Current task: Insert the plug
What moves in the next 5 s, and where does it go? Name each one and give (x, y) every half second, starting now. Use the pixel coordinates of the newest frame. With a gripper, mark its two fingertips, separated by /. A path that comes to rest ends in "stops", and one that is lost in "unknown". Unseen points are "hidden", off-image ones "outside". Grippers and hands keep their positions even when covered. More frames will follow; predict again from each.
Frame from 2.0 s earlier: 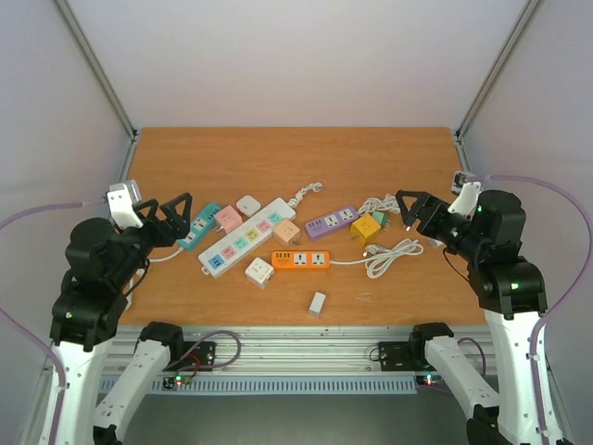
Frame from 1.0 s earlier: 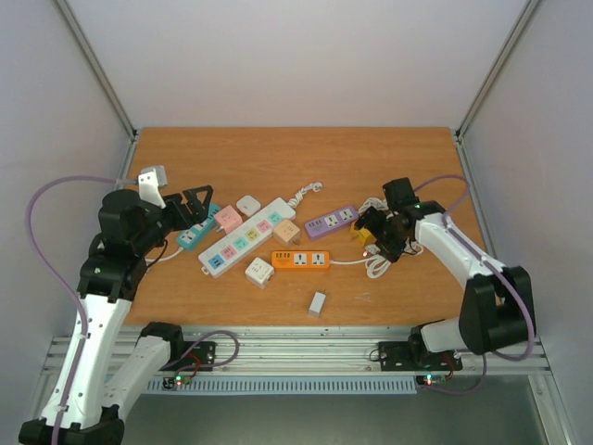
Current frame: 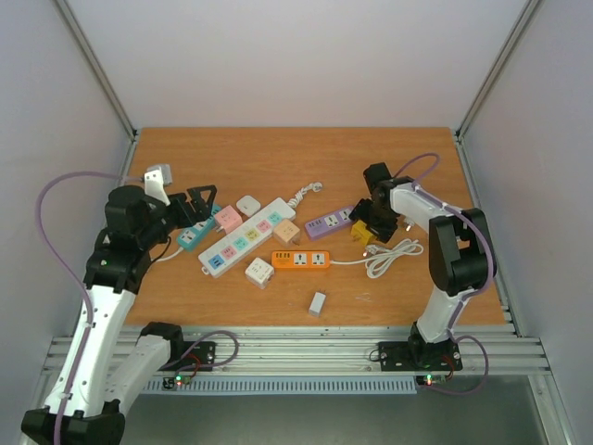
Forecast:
yellow cube plug adapter: (365, 228) (362, 223) (337, 207) (327, 202) (320, 200) (310, 205) (303, 199) (289, 188) (304, 205) (306, 212) (304, 210)
robot's left gripper: (184, 194)/(213, 188) (196, 198)/(222, 190) (230, 208)/(249, 195) (294, 222)/(309, 209) (301, 215)/(310, 195) (300, 212)/(302, 191) (296, 207)/(297, 192) (276, 191)/(284, 184) (291, 196)/(301, 201) (298, 199)/(303, 213) (295, 199)/(299, 215)
robot's right gripper: (351, 225)/(376, 233) (352, 217)/(372, 225) (328, 201)/(339, 205) (318, 204)/(324, 209) (317, 199)/(321, 204) (308, 204)/(311, 209) (300, 198)/(304, 203) (297, 196)/(306, 189) (307, 219)/(316, 191) (311, 233)/(315, 202) (308, 231)/(305, 211)

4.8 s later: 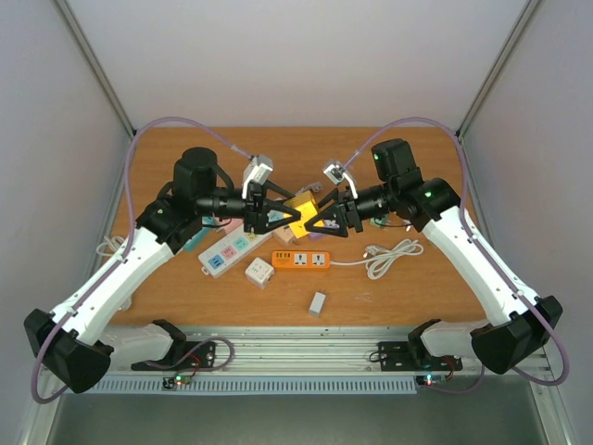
yellow cube plug adapter: (302, 213) (309, 203) (333, 201) (334, 209) (334, 214) (335, 214) (335, 214) (335, 215) (335, 207) (333, 203) (332, 199)
purple power strip: (332, 222) (332, 222) (332, 222) (332, 222) (332, 222) (332, 222) (332, 222) (332, 220) (332, 213) (332, 208) (331, 204)
robot's left gripper: (296, 199)/(300, 215) (287, 187)/(301, 207) (205, 176)/(242, 183) (177, 189)/(219, 195) (178, 189)/(220, 196) (180, 189)/(221, 196) (181, 189)/(222, 196) (183, 189)/(224, 196) (184, 189)/(225, 196) (186, 189)/(227, 196) (190, 190)/(230, 196)
robot's right gripper: (308, 231)/(306, 210) (310, 222)/(313, 201) (330, 213)/(343, 199) (330, 219)/(343, 206) (329, 223)/(342, 211) (329, 223)/(343, 211) (328, 224)/(343, 212) (327, 225)/(342, 213) (327, 218)/(343, 207) (324, 210)/(341, 201) (318, 207)/(341, 196)

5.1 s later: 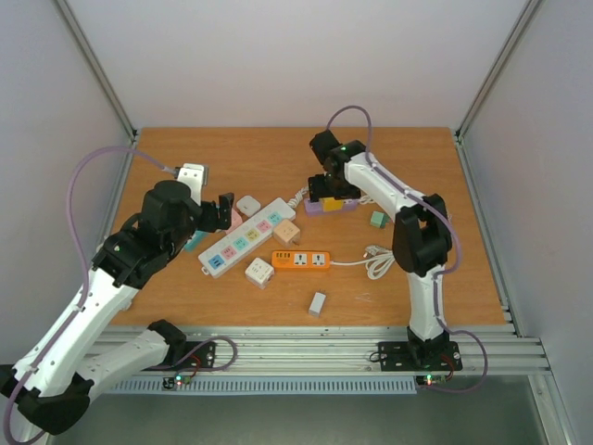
peach cube plug adapter: (286, 233) (286, 233) (286, 233) (284, 221) (280, 202) (273, 186) (259, 175) (261, 165) (281, 168) (293, 194) (298, 205)
robot's left gripper: (191, 190)/(231, 196) (189, 190)/(229, 195) (189, 190)/(229, 196) (193, 192)/(232, 198) (208, 195)/(242, 200) (239, 193)/(260, 201) (256, 177)/(261, 180) (258, 169)/(259, 172) (274, 168)/(280, 177) (285, 190)/(288, 216) (291, 195)/(292, 222)
robot's right gripper: (316, 202)/(342, 190) (291, 226)/(313, 204) (278, 246)/(293, 225) (279, 241)/(290, 225) (275, 212)/(289, 195) (270, 202)/(283, 185) (262, 189)/(269, 173) (266, 179)/(270, 164) (282, 181)/(288, 154) (305, 208)/(300, 162) (304, 226)/(293, 188)

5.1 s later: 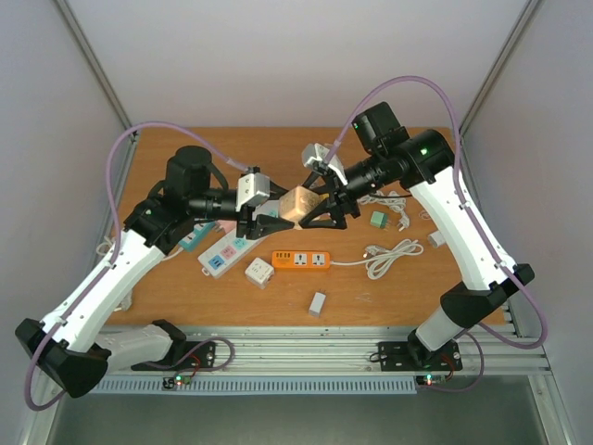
peach cube plug adapter: (299, 206) (302, 207) (305, 208) (297, 197) (287, 196) (280, 203) (276, 204) (275, 207) stops
robot's left gripper: (292, 196)/(293, 223) (298, 198)/(299, 221) (298, 200)/(298, 222) (258, 158)/(285, 184) (163, 144)/(210, 149) (127, 165)/(176, 165) (122, 171)/(169, 170) (134, 173)/(179, 176) (138, 172)/(182, 175) (139, 172)/(184, 175) (143, 171)/(187, 173)
robot's right gripper: (304, 228)/(292, 192) (306, 237)/(295, 202) (306, 230)/(299, 204) (296, 217)/(295, 194) (279, 211)/(287, 193) (272, 217)/(280, 201) (269, 216)/(277, 201) (268, 219)/(276, 204) (269, 223)/(276, 207) (271, 224)/(279, 208) (272, 227)/(282, 212)

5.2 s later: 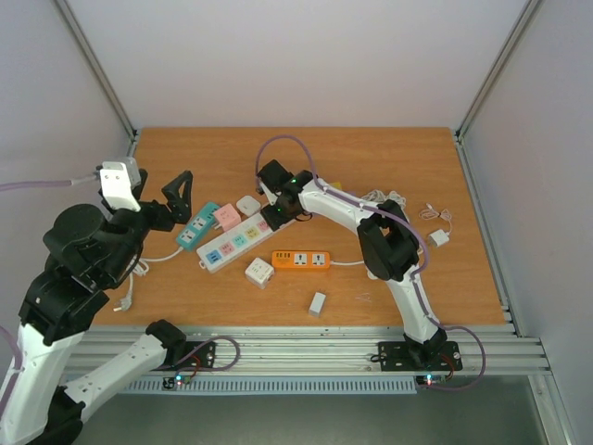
pink cube plug adapter: (227, 217) (227, 217) (227, 217) (227, 217) (227, 217) (227, 217) (227, 217) (243, 198) (252, 183) stops
robot's left gripper: (146, 170)/(190, 173) (152, 168)/(197, 169) (192, 183)/(232, 179) (208, 213)/(234, 203) (210, 220)/(235, 209) (213, 217)/(237, 206) (216, 216)/(234, 208) (229, 195)/(245, 187) (244, 173)/(255, 167) (242, 180)/(252, 170) (240, 184)/(250, 173)
robot's right gripper: (272, 228)/(283, 213) (277, 230)/(291, 211) (285, 223)/(304, 203) (297, 229)/(319, 214) (305, 243)/(328, 230) (304, 242)/(326, 230) (306, 237)/(328, 226) (299, 225)/(324, 213) (273, 209)/(298, 195) (248, 198)/(270, 184) (243, 198)/(262, 184)

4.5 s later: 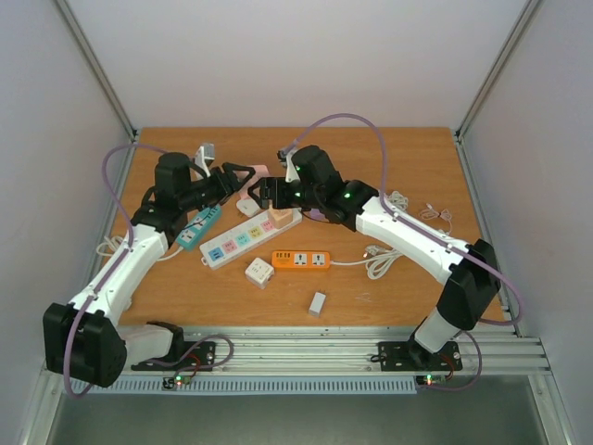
pink cube plug adapter: (253, 181) (250, 184) (253, 185) (271, 170) (264, 179) (266, 184) (269, 184) (259, 208) (252, 223) stops
robot's left gripper: (242, 180)/(252, 170) (239, 184)/(249, 173) (235, 186)/(252, 170) (234, 156)/(258, 171) (256, 173)/(269, 198) (262, 181)/(269, 203) (254, 175)/(268, 209) (190, 133)/(229, 146) (141, 176)/(186, 179) (136, 180)/(182, 181) (132, 180)/(178, 179)
robot's right gripper: (248, 198)/(271, 184) (243, 198)/(262, 184) (244, 198)/(260, 186) (265, 179)/(282, 172) (258, 189)/(272, 184) (256, 191)/(273, 187) (260, 191)/(274, 187) (256, 213)/(270, 200) (245, 236)/(256, 219) (241, 229)/(253, 212) (243, 233)/(254, 216)

